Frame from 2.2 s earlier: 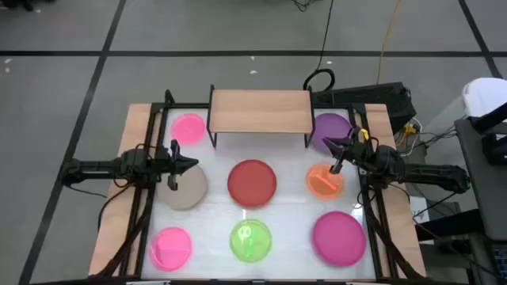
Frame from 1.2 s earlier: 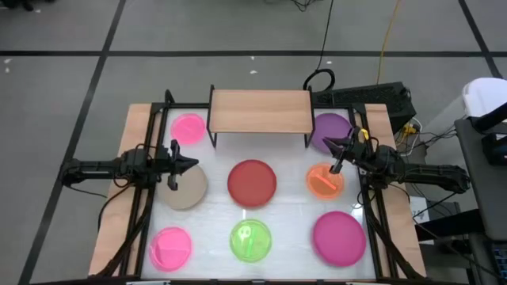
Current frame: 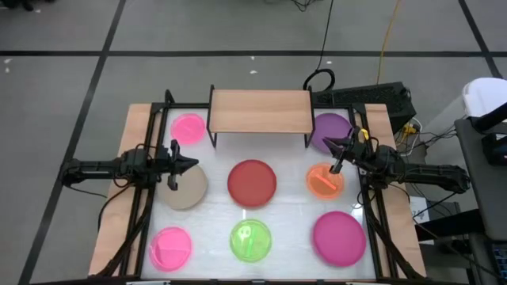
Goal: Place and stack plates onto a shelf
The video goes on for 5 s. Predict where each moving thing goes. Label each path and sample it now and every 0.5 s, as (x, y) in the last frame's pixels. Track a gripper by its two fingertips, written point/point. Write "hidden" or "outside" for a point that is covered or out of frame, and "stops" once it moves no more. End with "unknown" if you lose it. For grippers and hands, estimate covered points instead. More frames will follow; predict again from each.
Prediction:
robot's right gripper: (321, 141)/(322, 140) (321, 141)/(322, 140) (321, 141)/(322, 140) (321, 141)/(322, 140) (321, 141)/(322, 140) (321, 141)/(322, 140) (321, 141)/(322, 140) (321, 141)/(322, 140) (321, 141)/(322, 140) (321, 150)/(321, 148) (307, 166)/(307, 166)

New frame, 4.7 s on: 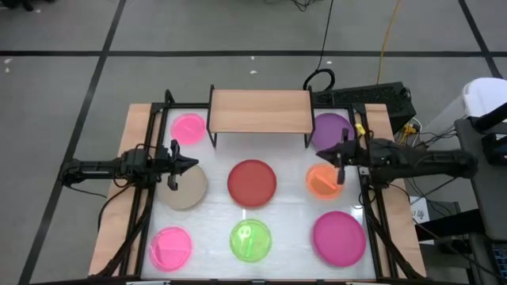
translucent orange plate: (324, 180) (324, 180) (324, 180) (324, 180) (324, 180) (319, 177) (303, 174) (276, 174) (259, 131) (244, 111) (240, 111)
robot's right gripper: (316, 153)/(316, 152) (306, 178)/(306, 178) (314, 179)/(315, 178) (312, 193)/(313, 186) (312, 195)/(312, 188) (313, 194)/(313, 189) (311, 194)/(311, 194) (283, 185)/(283, 185) (265, 140)/(265, 140) (238, 127)/(238, 127) (236, 122)/(236, 122)

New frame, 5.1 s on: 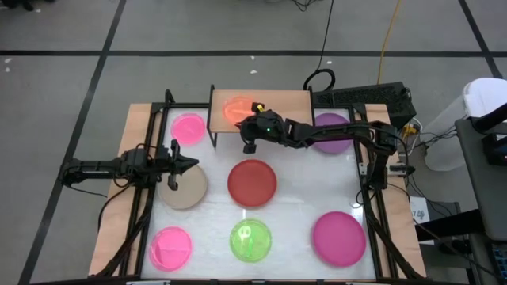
robot's left gripper: (199, 162)/(199, 162) (199, 162)/(199, 162) (199, 162)/(199, 162) (197, 160)/(197, 160) (185, 142)/(185, 142) (190, 140)/(190, 141) (185, 141)/(189, 147) (186, 142)/(191, 147) (187, 142)/(192, 147) (186, 140)/(190, 144) (187, 144)/(187, 144)
robot's right gripper: (235, 123)/(236, 122) (237, 126)/(239, 119) (274, 179)/(274, 172) (299, 168)/(300, 161) stops

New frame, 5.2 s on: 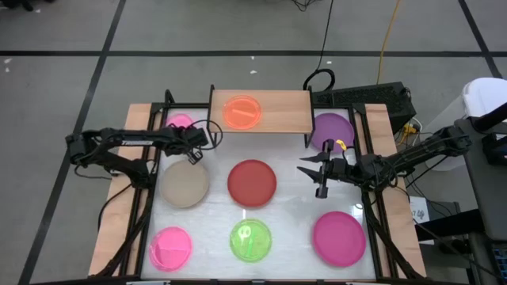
translucent pink plate: (181, 127) (174, 101) (219, 102) (246, 104) (245, 107) (245, 107) (245, 110) (243, 111) stops
robot's left gripper: (187, 142)/(187, 142) (186, 116)/(186, 116) (237, 119)/(237, 119) (242, 127)/(242, 127) (240, 125)/(240, 125) (241, 127)/(241, 127) (240, 128)/(240, 129) (235, 126)/(236, 128) (236, 123)/(237, 127) (232, 115)/(234, 120) (208, 125)/(209, 129)

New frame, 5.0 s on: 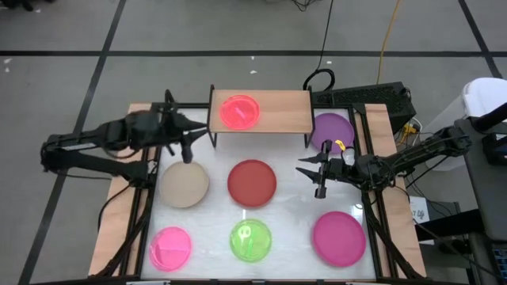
translucent green plate: (250, 240) (250, 240) (250, 240) (250, 240) (250, 240) (250, 240) (250, 240) (248, 240) (245, 241) (242, 240) (238, 240)
robot's right gripper: (296, 168)/(297, 161) (296, 170)/(297, 163) (281, 187)/(281, 179) (272, 228)/(269, 222) (274, 240)/(270, 235) (272, 237)/(269, 233) (271, 238)/(268, 234) (266, 242)/(262, 238) (268, 242)/(264, 240) (268, 241)/(264, 239) (264, 240)/(260, 239)

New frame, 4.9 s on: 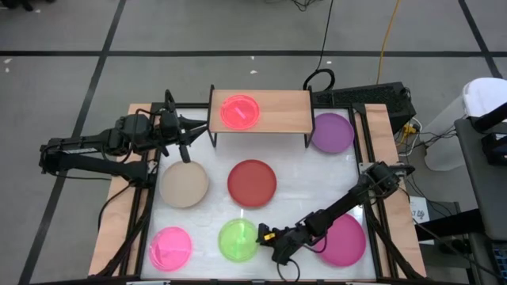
translucent green plate: (238, 240) (238, 239) (237, 238) (237, 238) (237, 238) (237, 238) (237, 238) (250, 246) (267, 255) (267, 255) (273, 249)
robot's right gripper: (264, 240)/(260, 239) (264, 239)/(262, 238) (264, 237)/(264, 237) (256, 231)/(256, 230) (255, 234)/(253, 225) (252, 231)/(252, 218) (251, 232)/(251, 220) (253, 230)/(253, 229) (251, 229)/(251, 229) (277, 246)/(274, 243) (284, 243)/(275, 238)

